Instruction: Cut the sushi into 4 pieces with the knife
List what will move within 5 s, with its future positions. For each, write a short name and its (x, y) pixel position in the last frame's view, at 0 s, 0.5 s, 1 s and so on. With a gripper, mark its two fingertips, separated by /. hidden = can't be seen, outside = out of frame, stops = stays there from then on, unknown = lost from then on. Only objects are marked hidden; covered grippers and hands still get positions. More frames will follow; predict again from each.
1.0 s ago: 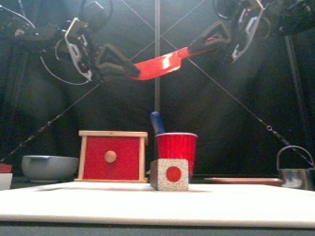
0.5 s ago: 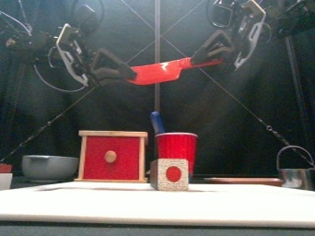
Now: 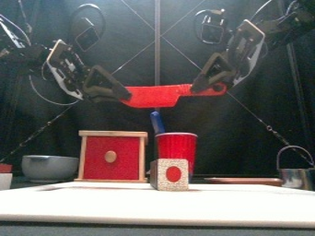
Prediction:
red plastic knife: (168, 95) (170, 117) (171, 136) (172, 146) (174, 154) (174, 164) (176, 170) (175, 169) (175, 146) stops
left gripper: (131, 97)/(129, 99) (132, 119)/(129, 120) (133, 139)/(130, 138) (134, 148)/(132, 147) (134, 156)/(132, 154) (134, 166)/(132, 165) (135, 174)/(133, 172) (134, 172)/(132, 169) (136, 146)/(134, 146) stops
right gripper: (191, 90)/(192, 92) (196, 116)/(196, 115) (200, 135)/(198, 133) (202, 147)/(200, 145) (203, 156)/(201, 154) (204, 166)/(202, 163) (206, 173)/(203, 170) (205, 172)/(203, 169) (205, 151)/(203, 149) stops

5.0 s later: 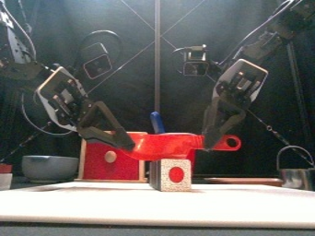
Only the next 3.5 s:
red plastic knife: (175, 146) (177, 159) (183, 172) (183, 169) (185, 156) (187, 142) (189, 160) (190, 174)
toy sushi roll: (171, 175) (172, 174) (173, 176) (174, 175) (174, 175) (174, 175) (176, 176) (178, 176)
left gripper: (134, 147)/(132, 146) (133, 165)/(131, 163) (138, 177)/(135, 174) (137, 173)/(134, 171) (137, 159)/(135, 157) (138, 144)/(136, 143) (139, 164)/(137, 162) (140, 179)/(137, 176)
right gripper: (207, 149)/(205, 147) (211, 161)/(208, 158) (217, 176)/(214, 172) (216, 173)/(213, 169) (219, 160)/(216, 157) (222, 147)/(219, 145) (227, 164)/(223, 161) (230, 178)/(226, 174)

